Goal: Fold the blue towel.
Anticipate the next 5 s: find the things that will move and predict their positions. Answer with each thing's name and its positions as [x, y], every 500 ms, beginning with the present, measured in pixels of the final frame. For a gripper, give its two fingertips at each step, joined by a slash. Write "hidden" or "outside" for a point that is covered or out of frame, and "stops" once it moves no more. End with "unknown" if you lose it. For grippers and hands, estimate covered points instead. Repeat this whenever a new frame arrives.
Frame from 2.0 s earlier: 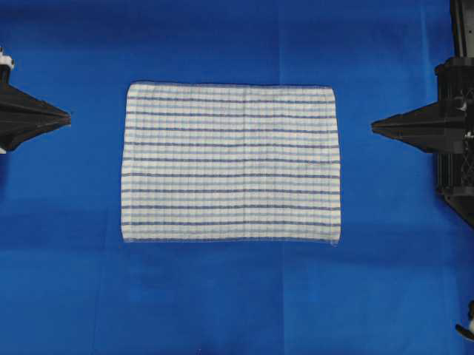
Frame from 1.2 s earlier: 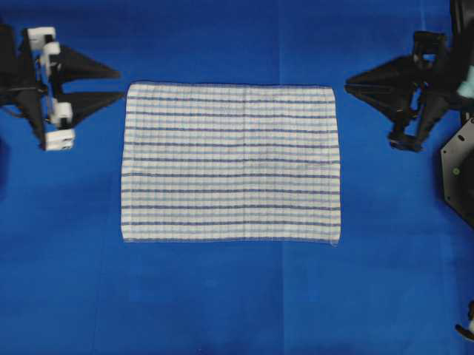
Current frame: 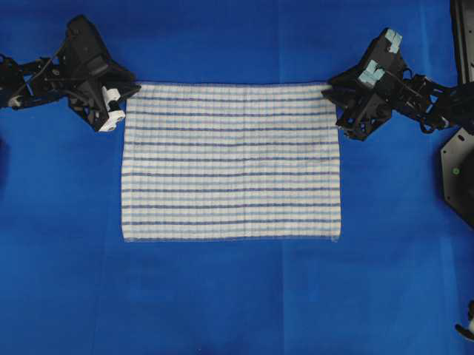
blue-and-white striped towel: [231, 162] [233, 161] [233, 158] [233, 172] [233, 186] [233, 195] stops
robot's left gripper: [133, 78]/[140, 91] [137, 82]/[139, 87] [137, 73]/[140, 78] [140, 81]/[142, 86] [134, 133]/[134, 139] [131, 184]/[130, 191] [132, 196]/[131, 202] [132, 195]/[125, 233] [140, 167]/[137, 204] [144, 137]/[146, 172] [146, 160]/[146, 164]
robot's right gripper: [325, 95]/[335, 81] [328, 90]/[330, 87] [328, 84]/[330, 81] [333, 98]/[335, 94] [344, 140]/[345, 136] [343, 181]/[344, 177] [334, 203]/[335, 195] [339, 234]/[341, 195] [329, 212]/[332, 174] [323, 176]/[334, 141] [324, 161]/[326, 157]

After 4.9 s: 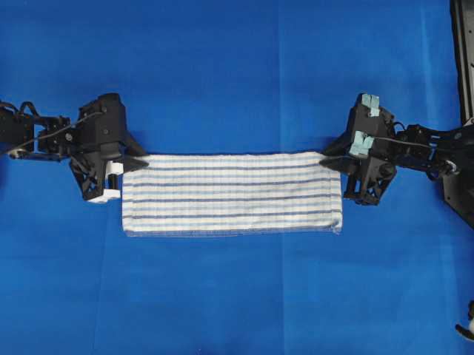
blue-and-white striped towel: [233, 195] [233, 190] [233, 180] [241, 157] [248, 132] [265, 119] [278, 118] [282, 121] [261, 134] [245, 138] [234, 138]
robot's left gripper: [145, 156]/[145, 165] [143, 160]/[144, 163] [143, 149]/[143, 153] [158, 158]/[158, 162] [206, 181]/[207, 185] [261, 204]/[261, 208] [304, 207]/[304, 212] [294, 210]/[294, 214] [254, 218]/[254, 222] [235, 213]/[236, 229] [230, 206]/[231, 242]
robot's right gripper: [323, 163]/[327, 153] [324, 161]/[325, 158] [332, 161]/[333, 159] [321, 131]/[322, 128] [298, 57]/[299, 55] [276, 18]/[277, 15] [274, 8]/[275, 5] [272, 13]/[274, 10] [241, 27]/[242, 24] [229, 34]/[230, 31] [215, 52]/[230, 10]

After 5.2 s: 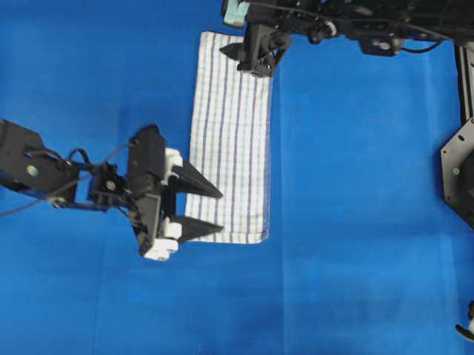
blue-and-white striped towel: [230, 138] [230, 138] [230, 138] [230, 138] [230, 138] [231, 137] [231, 135] [231, 134] [231, 138] [230, 159] [230, 177]
robot's left gripper: [221, 195]/[222, 232] [202, 109]/[206, 148] [190, 66]/[200, 103] [184, 30]/[200, 62] [197, 19]/[214, 46] [201, 25]/[215, 46] [210, 36]/[213, 41] [211, 34]/[214, 39] [209, 42]/[212, 47] [205, 109]/[206, 115] [203, 181]/[204, 187]
robot's right gripper: [217, 50]/[231, 8] [261, 49]/[279, 6] [297, 60]/[318, 19] [271, 51]/[294, 17] [263, 51]/[287, 24] [264, 53]/[285, 33] [269, 49]/[272, 46] [266, 41]/[269, 38] [265, 48]/[268, 45] [265, 103]/[268, 99] [263, 166]/[265, 162]

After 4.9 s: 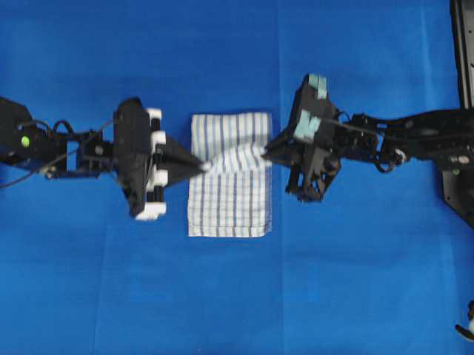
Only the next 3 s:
blue-and-white striped towel: [230, 175] [230, 185] [230, 186] stops
robot's left gripper: [204, 167]/[204, 173] [205, 219]/[204, 225] [204, 222]/[203, 229] [192, 194]/[191, 232] [156, 176]/[149, 218] [99, 155]/[88, 200] [75, 154]/[64, 196]
robot's right gripper: [263, 157]/[265, 153] [263, 194]/[265, 190] [263, 204]/[264, 199] [258, 229]/[267, 188] [287, 205]/[291, 159] [344, 189]/[340, 138] [369, 180]/[368, 132]

